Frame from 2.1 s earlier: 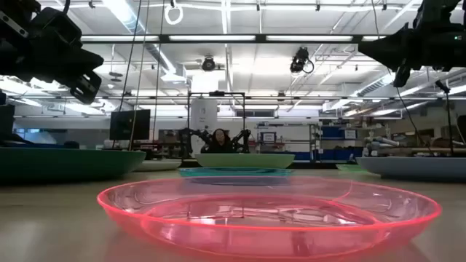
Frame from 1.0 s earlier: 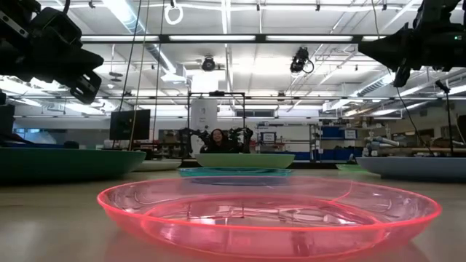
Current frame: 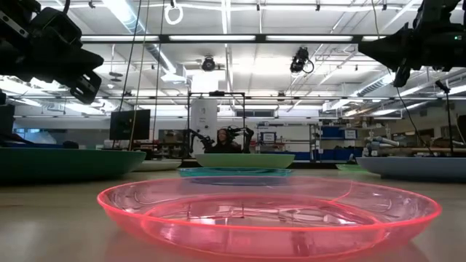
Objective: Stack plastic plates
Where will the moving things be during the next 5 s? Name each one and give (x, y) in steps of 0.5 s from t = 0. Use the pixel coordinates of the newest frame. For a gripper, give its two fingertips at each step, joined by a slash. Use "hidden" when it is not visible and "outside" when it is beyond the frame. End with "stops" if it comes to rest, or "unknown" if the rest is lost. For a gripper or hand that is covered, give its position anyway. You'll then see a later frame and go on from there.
robot's left gripper: (100, 61)/(99, 60) (100, 61)/(99, 60) (100, 61)/(99, 60) (109, 33)/(108, 32) (119, 15)/(118, 14) (168, 42)/(168, 41) (177, 38)/(179, 22) (82, 106)/(87, 97) (49, 144)/(53, 156) (59, 148)/(64, 160) (54, 176)/(54, 187)
robot's right gripper: (358, 48)/(358, 50) (358, 48)/(358, 50) (358, 48)/(358, 50) (358, 48)/(358, 50) (358, 48)/(358, 50) (359, 42)/(359, 44) (352, 33)/(350, 37) (322, 55)/(321, 56) (318, 61)/(318, 63) (320, 54)/(319, 56) (324, 61)/(323, 64)

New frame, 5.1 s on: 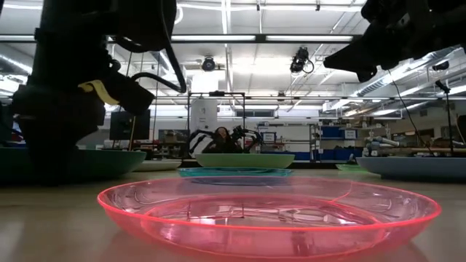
dark green plate: (60, 165) (58, 162) (78, 136) (98, 111) (126, 104) (120, 72) (108, 50) (100, 42) (105, 41) (126, 47) (179, 83)
robot's left gripper: (46, 185)/(44, 195) (34, 179)/(33, 180) (17, 112)/(15, 112) (28, 87)/(25, 86) (73, 86)/(71, 86) (57, 57)/(54, 57) (16, 26)/(12, 26) (5, 24)/(1, 24) (10, 24)/(5, 24) (52, 23)/(17, 23) (96, 2)/(84, 3)
robot's right gripper: (324, 61)/(323, 64) (320, 64)/(318, 67) (295, 30)/(294, 33) (263, 70)/(260, 67) (251, 78)/(238, 57) (211, 82)/(196, 65) (180, 69)/(169, 54) (186, 70)/(175, 55) (189, 73)/(188, 71) (192, 70)/(191, 69) (254, 115)/(253, 115)

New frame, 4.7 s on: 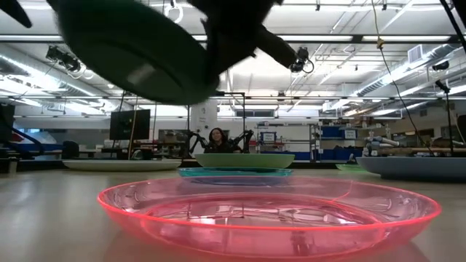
dark green plate: (137, 49) (207, 106) (245, 142) (242, 146) (243, 153) stops
orange plate: hidden hidden hidden hidden hidden hidden hidden hidden hidden (6, 113) (158, 45)
robot's left gripper: (66, 23)/(28, 27) (93, 7)/(91, 1) (90, 5)/outside outside outside (56, 47)/(20, 27) outside outside outside outside (144, 54)/(144, 52)
robot's right gripper: (208, 85)/(207, 84) (266, 123)/(265, 123) (277, 143)/(277, 143) (273, 148)/(272, 147) (290, 132)/(281, 126) (276, 59)/(273, 55) (288, 8)/(284, 21) (304, 11)/(298, 25) (276, 43)/(272, 45) (276, 52)/(270, 51) (325, 9)/(307, 18)

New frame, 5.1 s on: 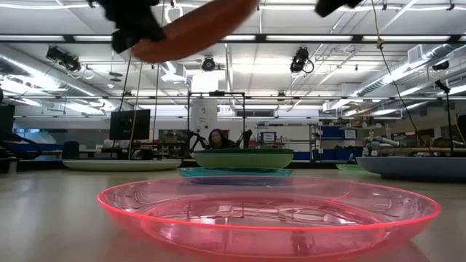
orange plate: (197, 28) (259, 65) (241, 132) (238, 142) (239, 148) (240, 152) (240, 153) (240, 153) (240, 153) (240, 153) hidden
blue-gray plate: (418, 168) (418, 168) (418, 168) (418, 168) (418, 168) (418, 168) (418, 168) (386, 148) (324, 139) (257, 145) (242, 148)
robot's left gripper: (168, 46)/(169, 45) (224, 65)/(225, 65) (211, 127)/(211, 127) (207, 139)/(208, 139) (209, 139)/(211, 138) (206, 121)/(220, 114) (211, 18)/(216, 0) outside (58, 109)/(64, 110) (70, 130)/(74, 129) (72, 130)/(78, 127)
robot's right gripper: (349, 2)/(324, 14) outside/(386, 9) outside (463, 81)/(438, 77) outside/(457, 79) (457, 146)/(454, 138) (424, 181)/(425, 171) (422, 167)/(422, 166) (278, 111)/(278, 111) (260, 150)/(259, 149) (255, 148)/(252, 144)

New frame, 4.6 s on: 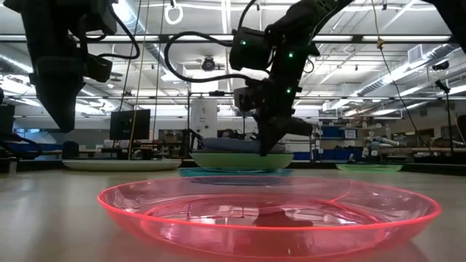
dark green plate: (242, 156) (241, 156) (241, 156) (242, 156) (246, 155) (249, 154) (248, 148) (242, 146) (238, 144) (235, 142) (217, 139)
blue-gray plate: (244, 146) (242, 148) (239, 150) (240, 150) (243, 150) (246, 148) (244, 142) (239, 140) (236, 138) (233, 136) (217, 132)
light green plate: (242, 161) (241, 161) (241, 161) (242, 161) (246, 160) (249, 159) (248, 153) (242, 151) (238, 149) (235, 147) (217, 143)
robot's left gripper: (68, 130)/(72, 129) (72, 130)/(79, 125) (95, 117)/(96, 105) (88, 124)/(83, 120) (103, 129)/(110, 130) (169, 90)/(165, 95) (201, 113)/(201, 119) (215, 130)/(212, 135) (212, 135)/(211, 140) (206, 142)/(202, 148) (202, 144)/(201, 146)
robot's right gripper: (261, 155)/(260, 153) (254, 148)/(250, 143) (260, 121)/(254, 115) (291, 154)/(284, 147) (281, 169)/(275, 164) (276, 165)/(275, 164) (275, 156)/(273, 155) (273, 153)/(271, 152) (271, 151)/(269, 150) (268, 145)/(266, 143) (272, 139)/(264, 129)

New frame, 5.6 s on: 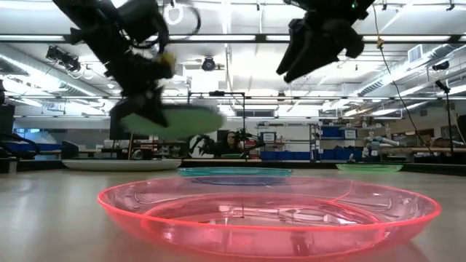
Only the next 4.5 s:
dark green plate: (171, 120) (129, 144) (129, 150) (126, 153) stops
blue-gray plate: (168, 115) (125, 140) (125, 144) stops
light green plate: (171, 122) (130, 148) (129, 154) stops
translucent teal plate: (235, 175) (235, 175) (235, 175) (235, 175) (235, 175) (235, 175) (235, 175) (242, 176) (250, 176) (251, 166)
translucent pink plate: (269, 217) (269, 217) (269, 217) (269, 217) (269, 217) (269, 217) (269, 217) (269, 217) (269, 217) (258, 233)
robot's left gripper: (168, 122)/(167, 123) (143, 150)/(143, 151) (135, 158)/(136, 161) (134, 117)/(139, 117) (159, 132)/(174, 124) (169, 157)/(196, 144) (179, 177)/(205, 163) (187, 179)/(204, 169) (191, 190)/(209, 180) (200, 170)/(201, 170)
robot's right gripper: (284, 79)/(277, 73) (278, 74)/(273, 70) (282, 76)/(276, 74) (288, 60)/(283, 61) (307, 49)/(299, 57) (359, 21)/(338, 36) outside/(360, 17) (364, 24)/(341, 30) (373, 40)/(348, 41) (393, 58)/(369, 57)

